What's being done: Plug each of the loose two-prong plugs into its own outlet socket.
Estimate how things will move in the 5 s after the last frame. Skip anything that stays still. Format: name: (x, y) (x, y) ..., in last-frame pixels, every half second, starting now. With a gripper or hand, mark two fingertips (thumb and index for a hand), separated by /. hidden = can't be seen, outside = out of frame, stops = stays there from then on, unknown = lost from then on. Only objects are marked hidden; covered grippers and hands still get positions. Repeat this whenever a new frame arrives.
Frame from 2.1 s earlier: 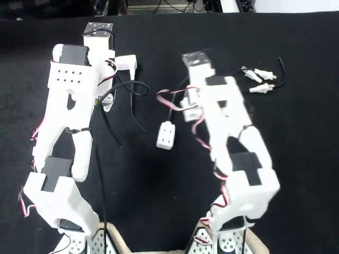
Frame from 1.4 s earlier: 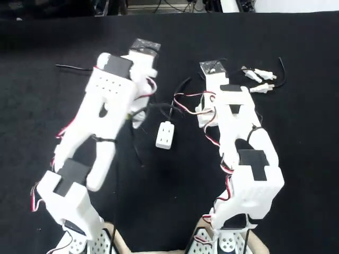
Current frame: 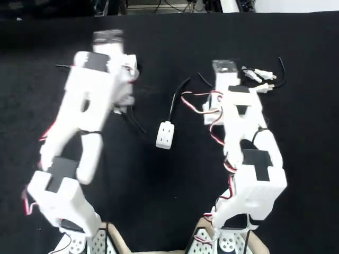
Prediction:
white outlet block with black cord: (166, 134) (162, 135) (153, 133) (132, 122) (131, 119) (129, 116) (123, 113) (120, 111) stops
white socket and plug assembly: (126, 66) (126, 66) (126, 66) (123, 59) stops
white plug with black cord: (112, 105) (73, 101) (62, 101) (62, 101) (55, 102) (50, 103) (49, 103) (60, 102) (92, 97) (96, 96) (98, 102)
left gripper: (108, 107)/(116, 104) (75, 107)/(76, 98) (64, 108)/(65, 98) (64, 108)/(65, 98) (58, 109)/(59, 99) (53, 110)/(53, 100) (51, 110)/(52, 100) (61, 107)/(64, 99) (90, 101)/(95, 94) (95, 101)/(99, 93) (97, 108)/(99, 98)
right gripper: (223, 104)/(229, 104) (176, 116)/(182, 113) (158, 120)/(164, 116) (136, 110)/(142, 106) (132, 113)/(138, 109) (129, 115)/(134, 111) (126, 113)/(131, 109) (139, 111)/(145, 107) (177, 108)/(183, 105) (192, 107)/(198, 105) (192, 107)/(198, 105)

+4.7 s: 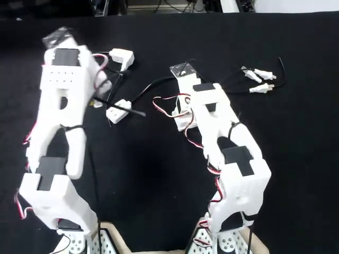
white plug with black cord: (90, 97) (103, 105) (101, 103) (105, 113) (107, 97) (108, 100) (108, 103) (109, 106) (110, 108) (109, 113) (112, 106)
left gripper: (90, 103)/(93, 94) (101, 112)/(104, 102) (99, 108)/(99, 98) (106, 119)/(104, 108) (110, 104)/(108, 94) (110, 108)/(108, 97) (111, 111)/(109, 100) (112, 114)/(110, 103) (113, 116)/(112, 105) (110, 124)/(111, 110) (115, 115)/(115, 104)

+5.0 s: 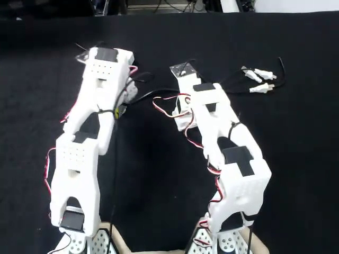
white outlet block with black cord: (114, 111) hidden hidden (114, 111) (114, 111) (115, 114) (115, 117) (115, 119) stops
white plug with black cord: (112, 106) (118, 113) (115, 113) (105, 113) (105, 113) (105, 117) (106, 123) (106, 128) (106, 130) (105, 132) (105, 133)
left gripper: (115, 115)/(115, 104) (120, 119)/(125, 105) (110, 120)/(138, 92) (96, 122)/(119, 83) (96, 120)/(121, 87) (97, 120)/(119, 96) (98, 120)/(114, 106) (99, 122)/(111, 116) (99, 130)/(111, 126) (99, 139)/(111, 135) (99, 139)/(110, 136)

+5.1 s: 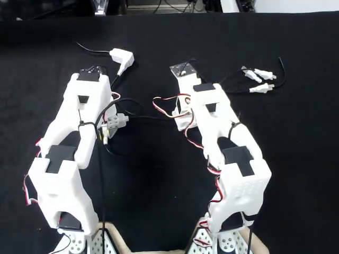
white outlet block with black cord: (115, 121) (112, 121) (106, 121) (106, 121) (107, 121) (108, 120) (118, 121) (138, 126) (166, 139) (171, 138) (176, 131)
white plug with black cord: (105, 133) (104, 134) (101, 134) (102, 133) (102, 133) (102, 132) (108, 132) (122, 135) (148, 146) (152, 148) (158, 144)
left gripper: (99, 139)/(110, 136) (96, 144)/(109, 140) (96, 145)/(105, 143) (95, 139)/(111, 130) (96, 137)/(120, 118) (97, 136)/(116, 122) (103, 134)/(117, 128) (120, 135)/(133, 133) (154, 141)/(164, 145) (161, 136)/(168, 144) (163, 131)/(170, 139)
right gripper: (192, 107)/(198, 105) (174, 100)/(181, 97) (161, 95)/(167, 92) (185, 93)/(192, 91) (199, 102)/(206, 100) (200, 109)/(206, 107) (207, 107)/(213, 106) (217, 104)/(224, 103) (215, 102)/(222, 102) (199, 102)/(205, 101) (199, 103)/(205, 102)

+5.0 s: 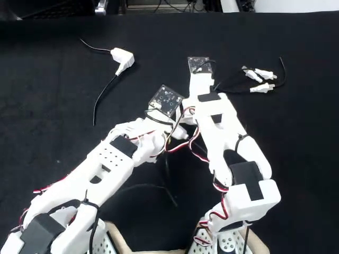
white outlet block with black cord: (176, 131) (173, 124) (171, 117) (164, 114) (157, 110) (153, 110) (153, 114) (129, 71) (121, 37) (114, 28) (118, 36)
left gripper: (163, 131)/(170, 139) (162, 126)/(169, 135) (160, 122)/(167, 130) (153, 119)/(161, 126) (146, 116)/(155, 122) (142, 116)/(151, 122) (141, 119)/(151, 125) (115, 80)/(128, 82) (107, 47)/(120, 47) (104, 35)/(116, 37) (103, 37)/(118, 38)
right gripper: (199, 103)/(205, 102) (195, 103)/(202, 102) (192, 103)/(198, 102) (190, 102)/(196, 101) (188, 102)/(194, 101) (192, 100)/(198, 99) (220, 93)/(227, 94) (239, 97)/(245, 99) stops
human hand: outside outside outside outside outside outside outside outside outside (82, 249)/(78, 234) (76, 251)/(51, 228)

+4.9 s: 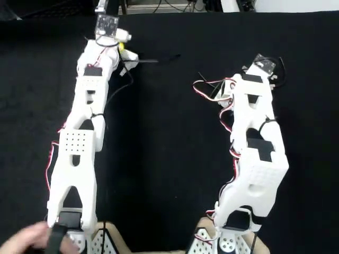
left gripper: (110, 42)/(121, 44) (77, 19)/(106, 16) outside outside outside outside outside outside (80, 97)/(87, 102) (99, 108)/(106, 112) (119, 118)/(126, 122)

